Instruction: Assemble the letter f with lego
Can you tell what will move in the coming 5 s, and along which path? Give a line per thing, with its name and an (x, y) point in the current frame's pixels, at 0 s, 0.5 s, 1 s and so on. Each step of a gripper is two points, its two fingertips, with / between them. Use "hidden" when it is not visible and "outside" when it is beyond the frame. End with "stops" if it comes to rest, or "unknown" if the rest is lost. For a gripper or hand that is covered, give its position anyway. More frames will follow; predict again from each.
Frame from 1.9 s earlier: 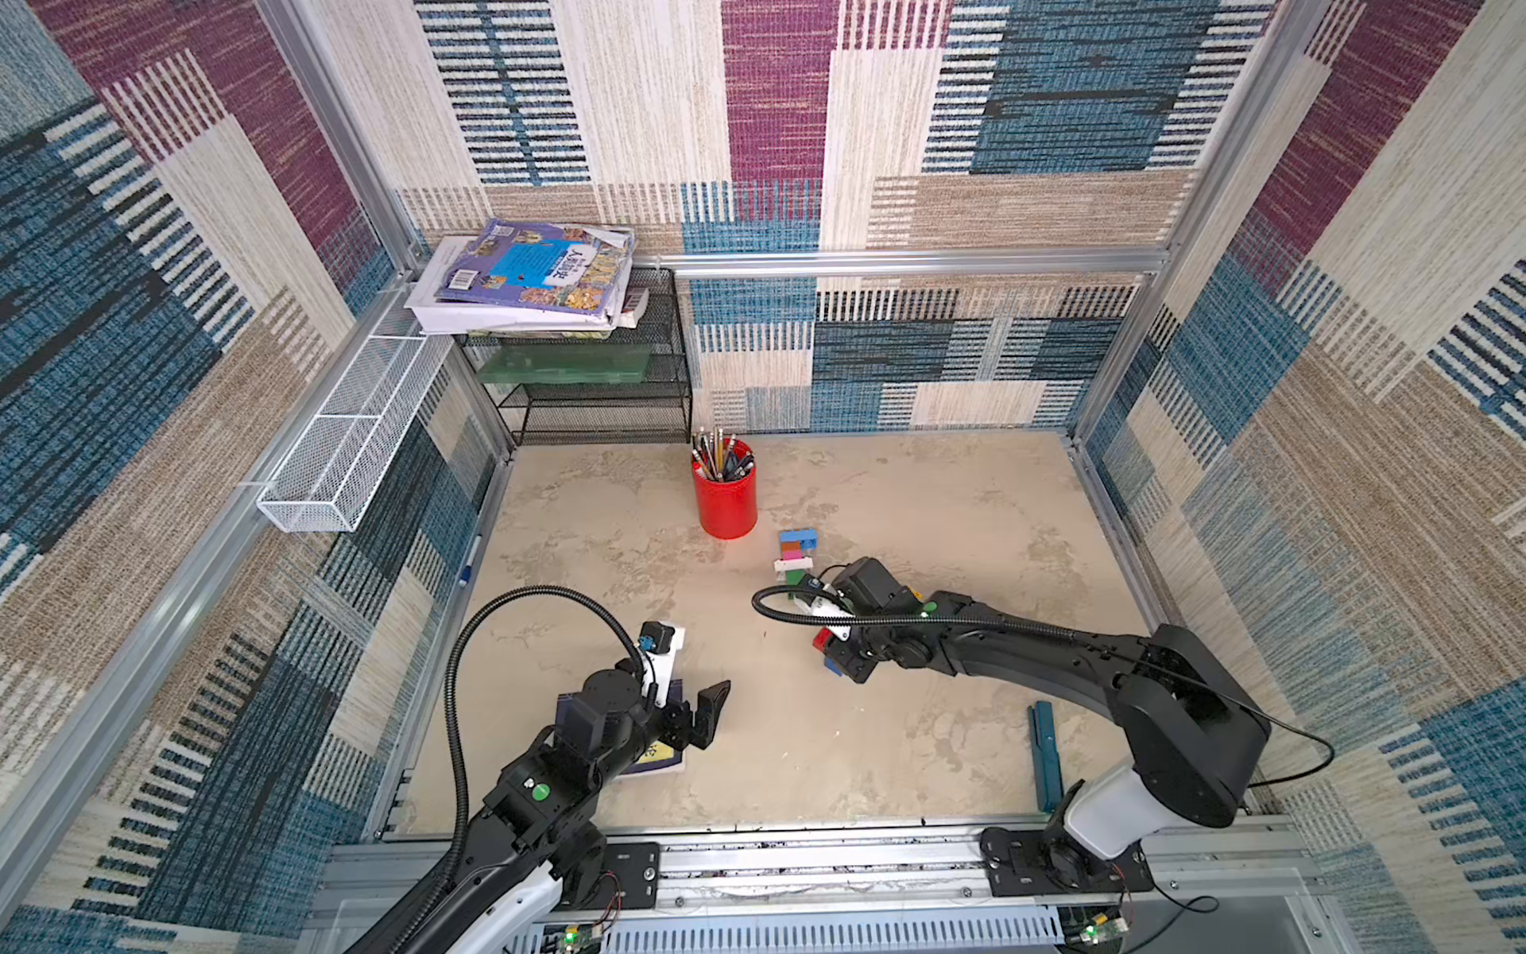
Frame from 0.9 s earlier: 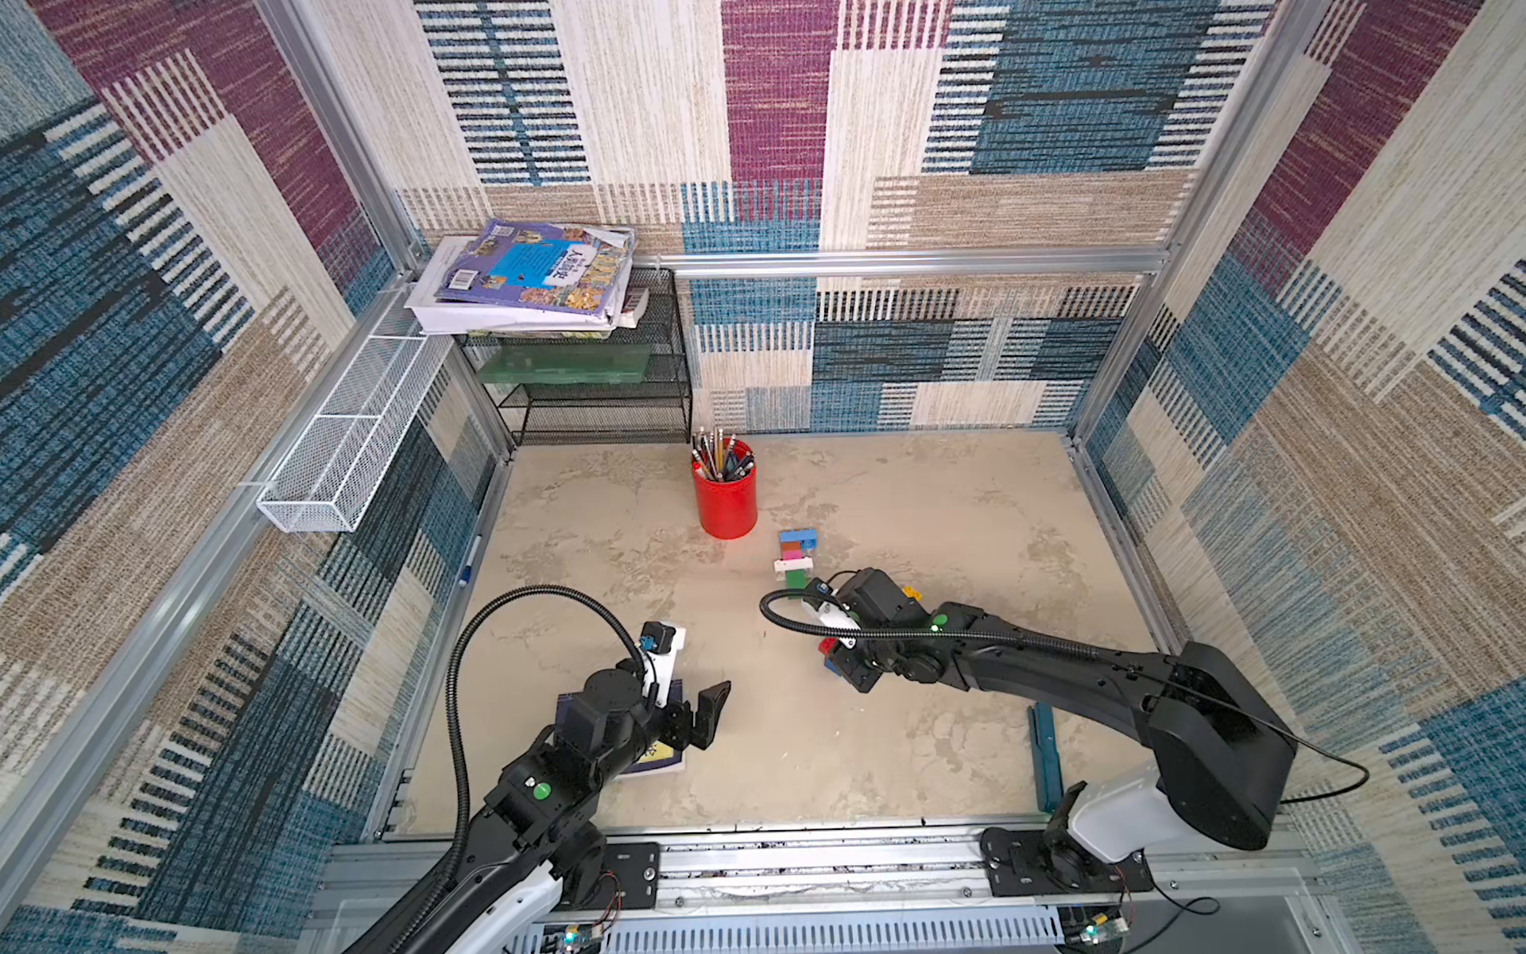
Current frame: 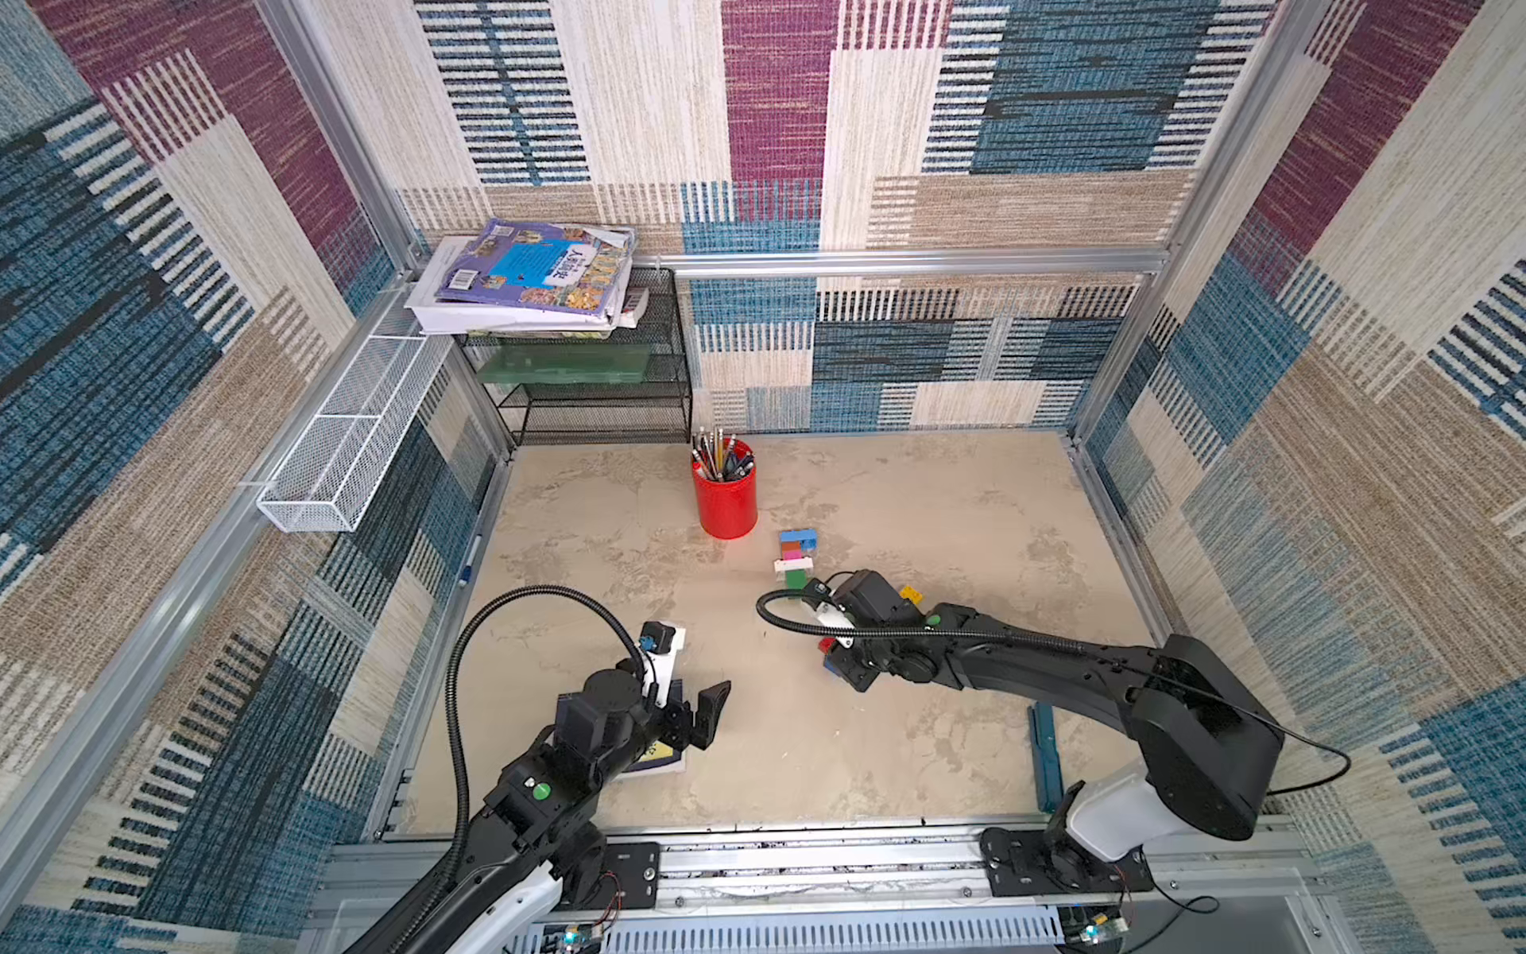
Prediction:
red lego brick: (837, 646) (835, 644) (831, 642) (816, 635) (802, 620) stops
small blue lego brick: (835, 663) (831, 661) (826, 659) (813, 651) (801, 642) (799, 639) (799, 639) (797, 639) hidden hidden hidden
robot's right gripper: (832, 657)/(845, 641) (829, 656)/(842, 640) (823, 653)/(836, 638) (810, 645)/(822, 630) (793, 627)/(806, 611) stops

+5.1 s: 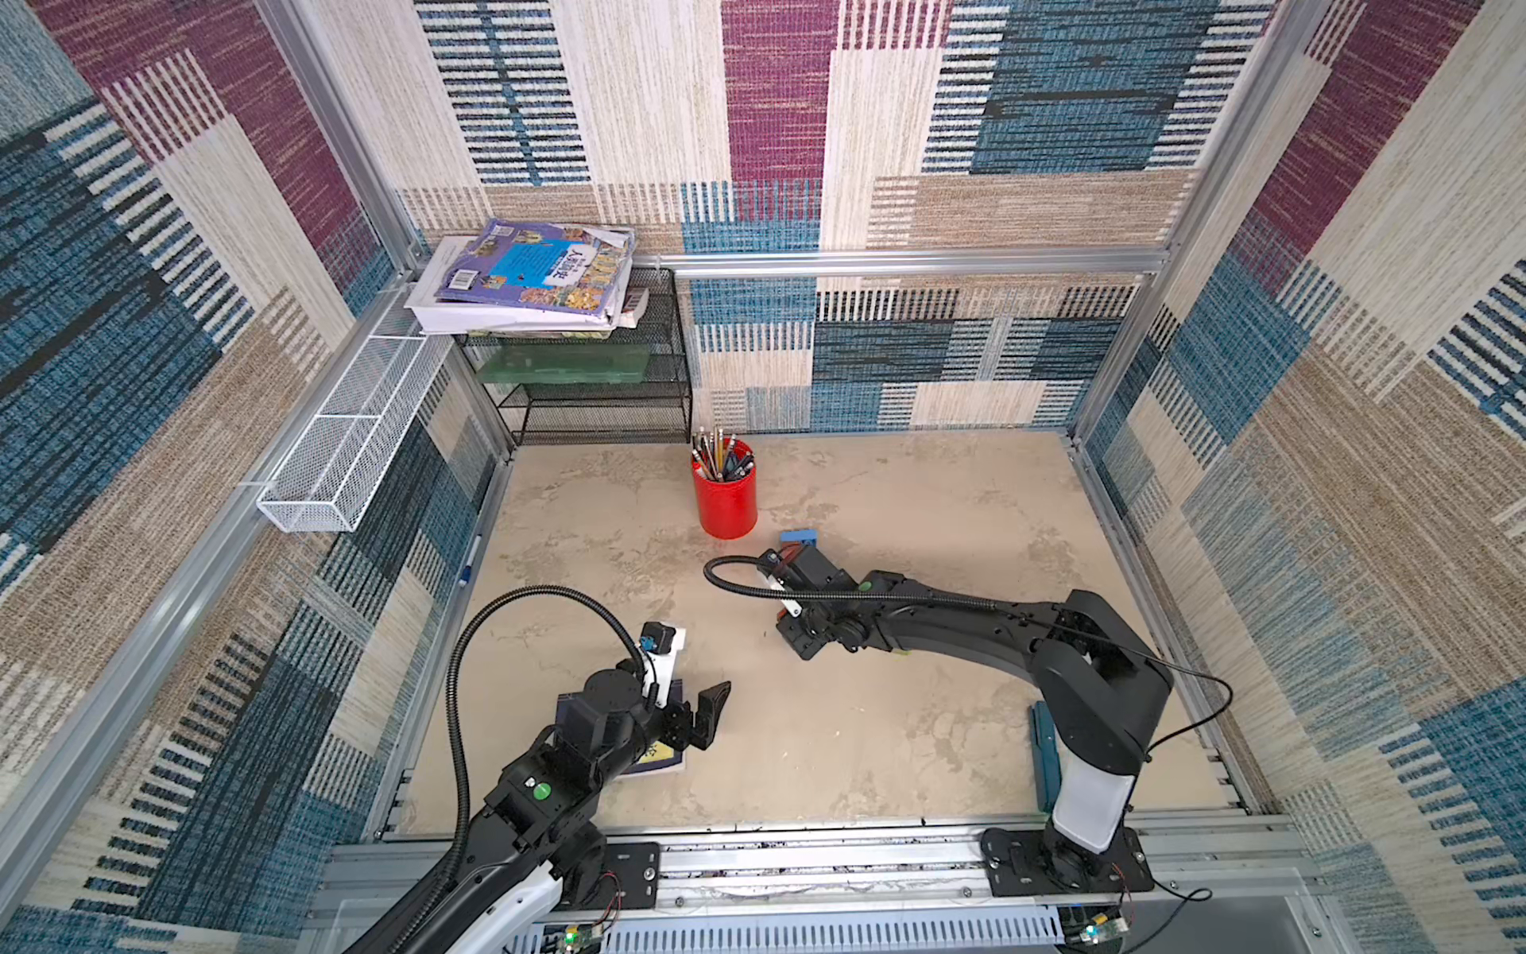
robot's right gripper: (791, 628)/(805, 614) (795, 638)/(806, 621) (767, 626)/(776, 608) (764, 630)/(772, 612) (763, 624)/(774, 602) (793, 608)/(814, 586) (858, 635)/(898, 628) (872, 642)/(910, 643) (880, 638)/(911, 639) (883, 638)/(904, 638) (843, 604)/(862, 599)

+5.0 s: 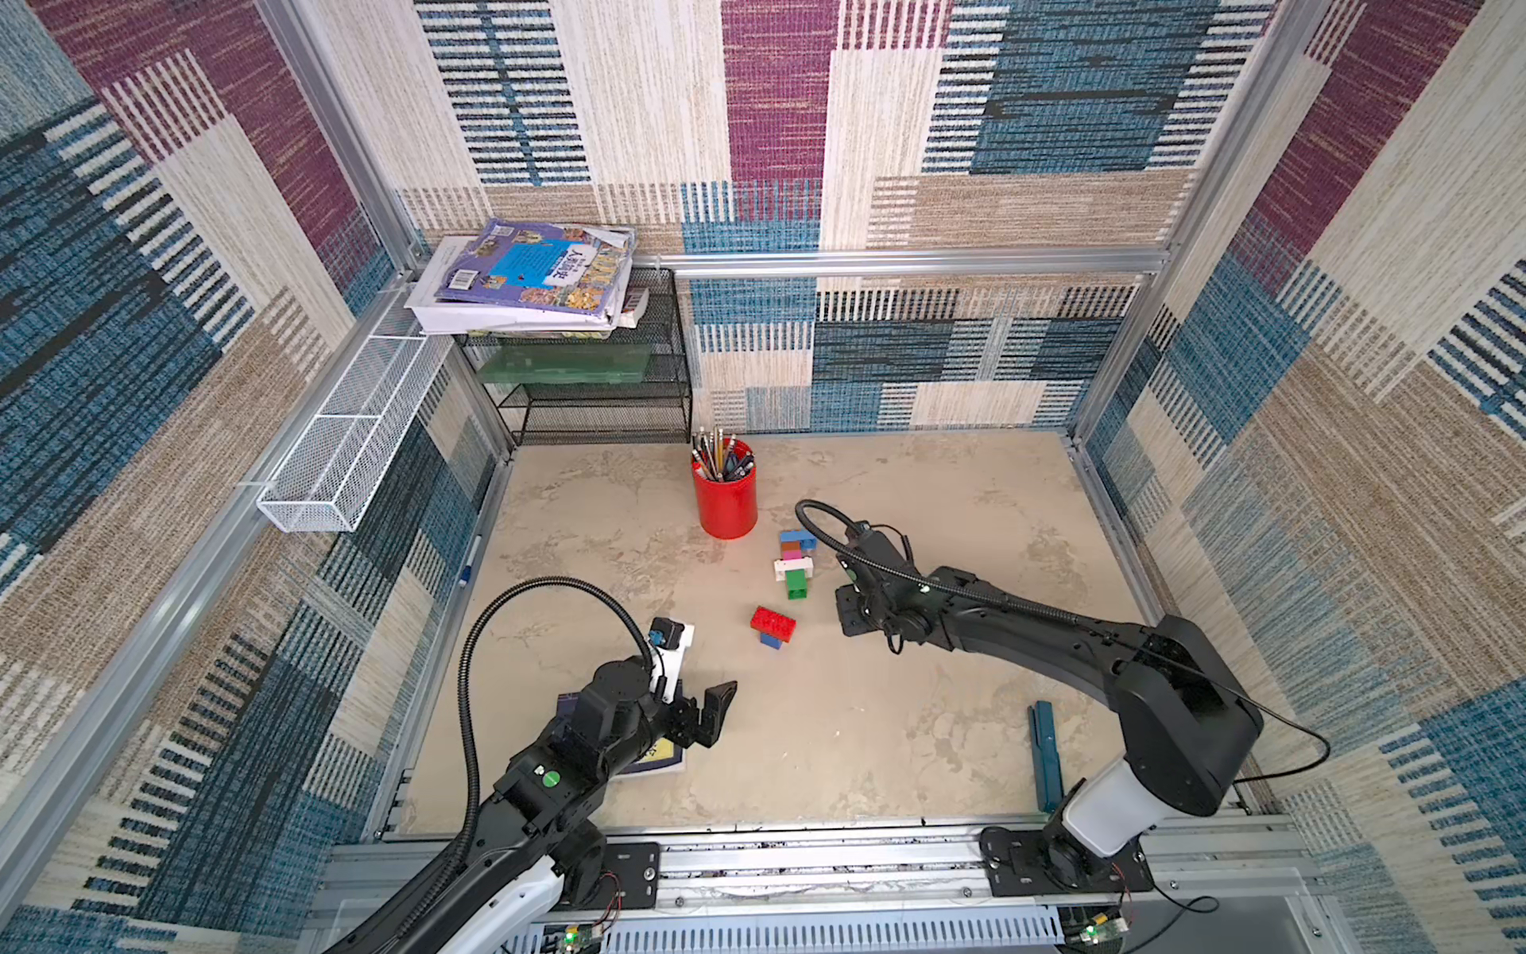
robot's right gripper: (843, 604)/(862, 600) (787, 588)/(802, 577) (770, 609)/(782, 593) (764, 617)/(774, 600) (765, 623)/(775, 606) (766, 623)/(776, 607) (771, 629)/(781, 613) (770, 630)/(780, 614) (763, 630)/(776, 610) (776, 617)/(795, 593) (873, 622)/(906, 604)

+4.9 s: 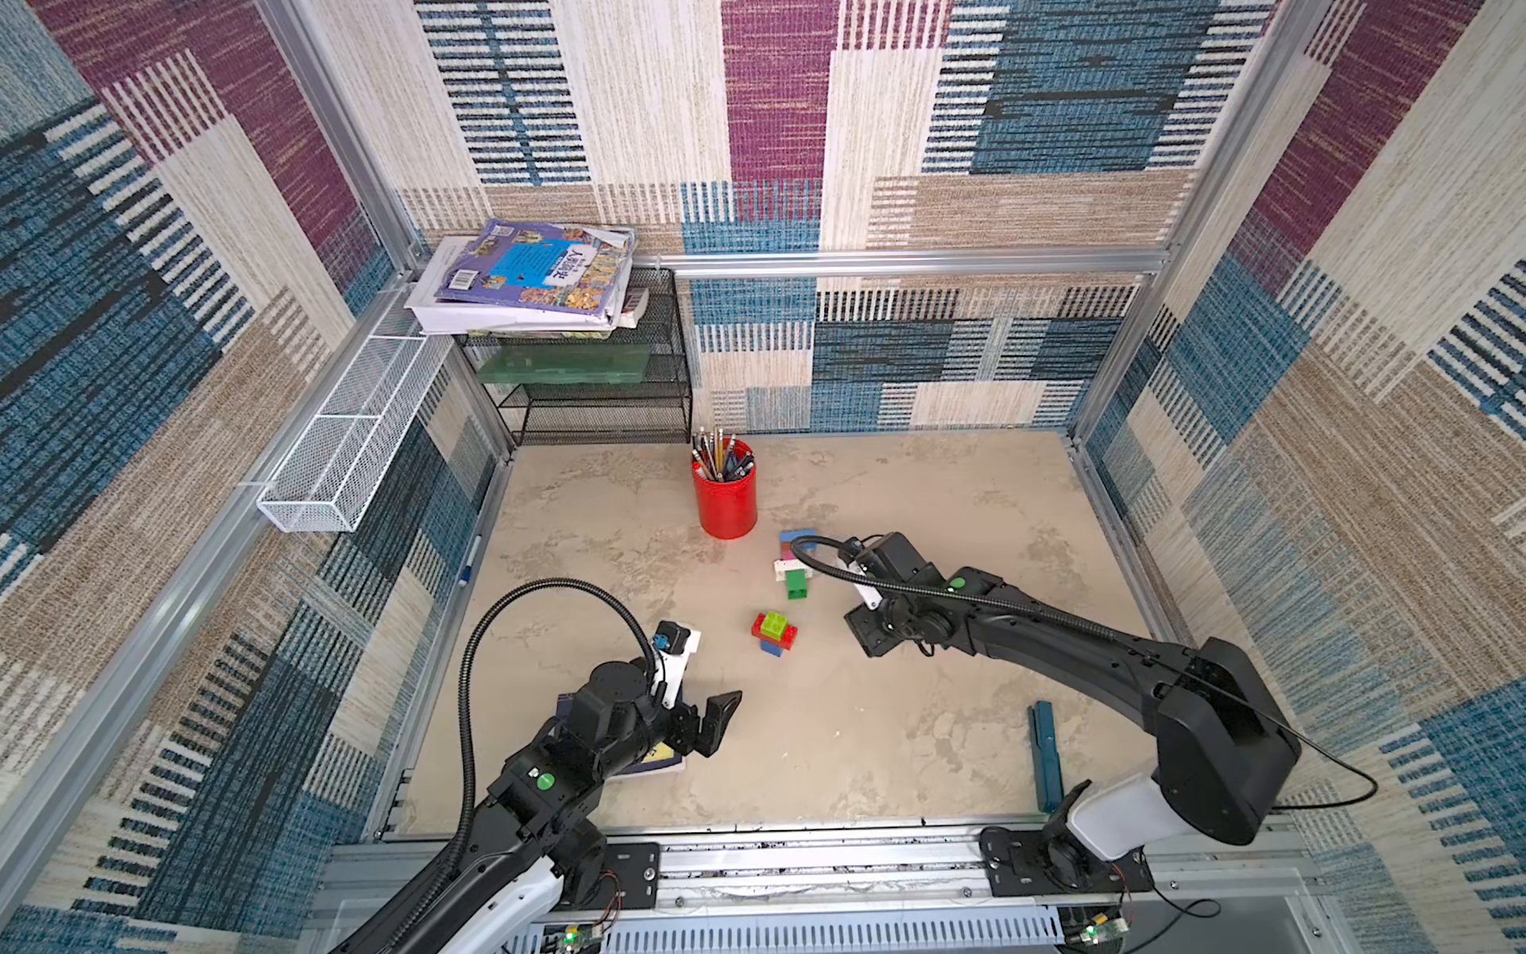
robot's right gripper: (854, 627)/(885, 607) (898, 620)/(932, 608) (898, 628)/(928, 618) (901, 629)/(925, 620) (903, 627)/(922, 621) (866, 603)/(883, 594) (815, 587)/(830, 574) (780, 605)/(791, 588) (769, 617)/(779, 599) stops

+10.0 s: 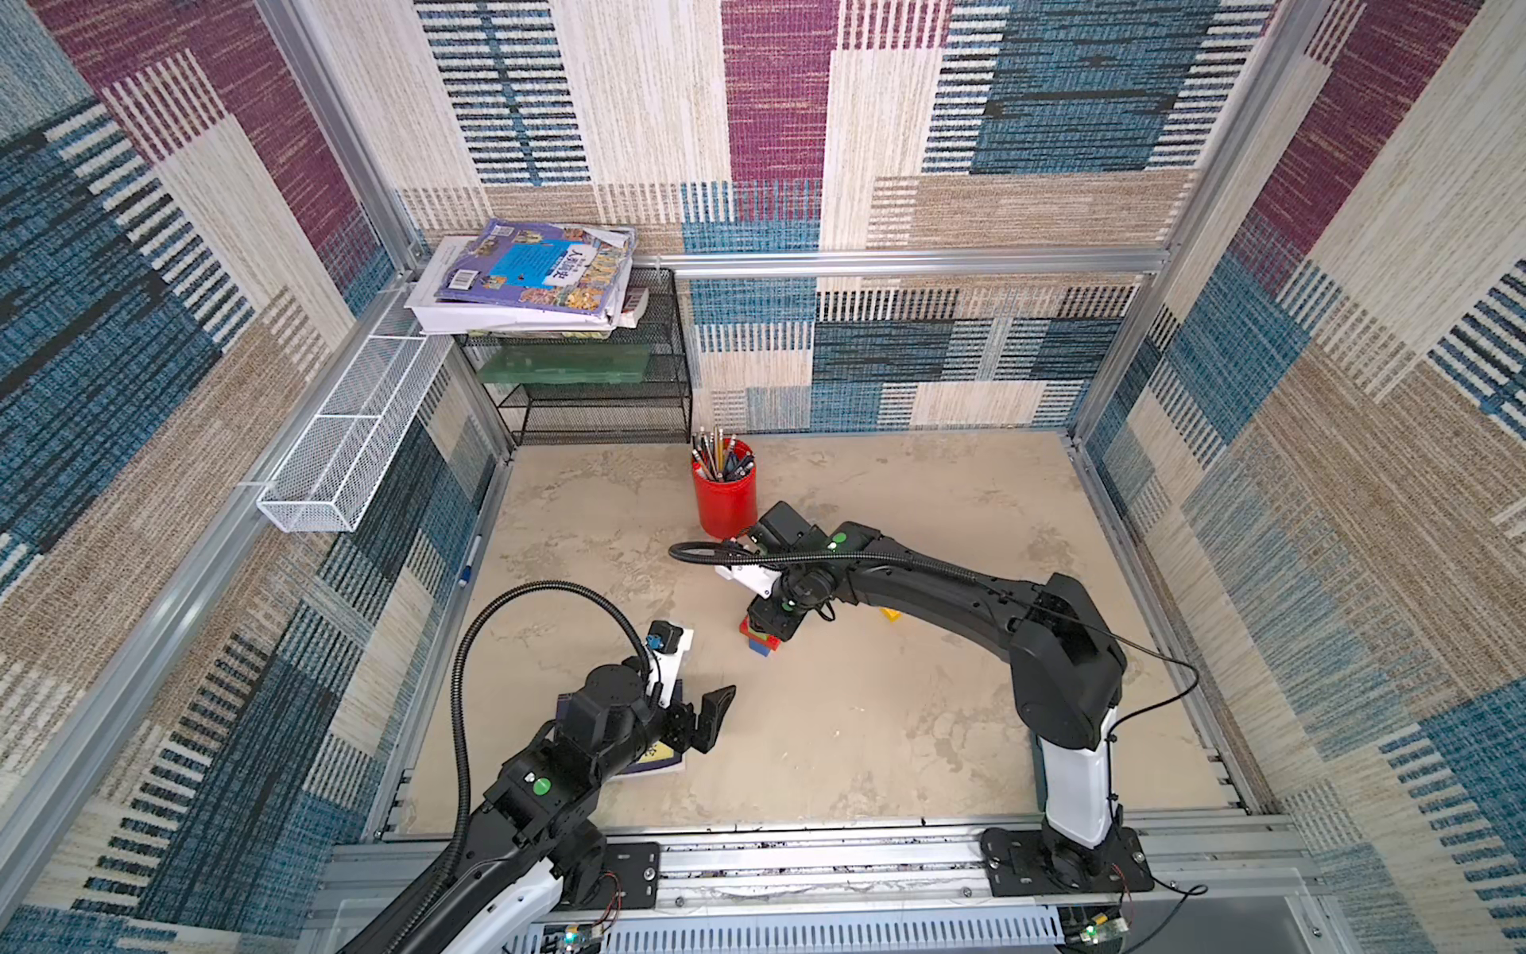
robot's right gripper: (758, 627)/(769, 611) (774, 624)/(789, 602) (837, 601)/(855, 585) (890, 623)/(897, 620) (888, 623)/(893, 621) (875, 580)/(881, 577) (884, 581)/(899, 575) stops

